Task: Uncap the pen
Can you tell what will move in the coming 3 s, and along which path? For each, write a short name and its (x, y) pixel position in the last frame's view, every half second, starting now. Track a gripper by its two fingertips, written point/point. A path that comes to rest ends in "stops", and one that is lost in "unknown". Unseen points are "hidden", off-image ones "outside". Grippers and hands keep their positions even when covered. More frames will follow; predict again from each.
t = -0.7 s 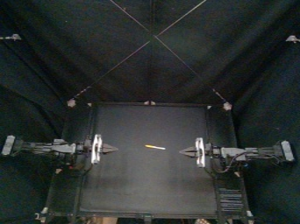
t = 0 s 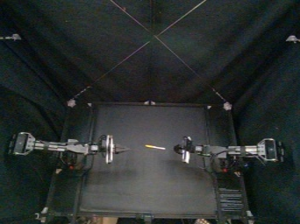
white pen with orange cap: (155, 147) (155, 147) (154, 147) (153, 149) (149, 154) stops
robot's left gripper: (128, 149)/(128, 150) (134, 144)/(134, 153) (136, 144)/(137, 154) (138, 146)/(139, 155) (139, 147)/(139, 156) (141, 148)/(141, 157) (141, 150)/(141, 155)
robot's right gripper: (170, 149)/(170, 148) (161, 152)/(162, 144) (160, 150)/(160, 146) (157, 151)/(157, 149) (155, 154)/(155, 152) stops

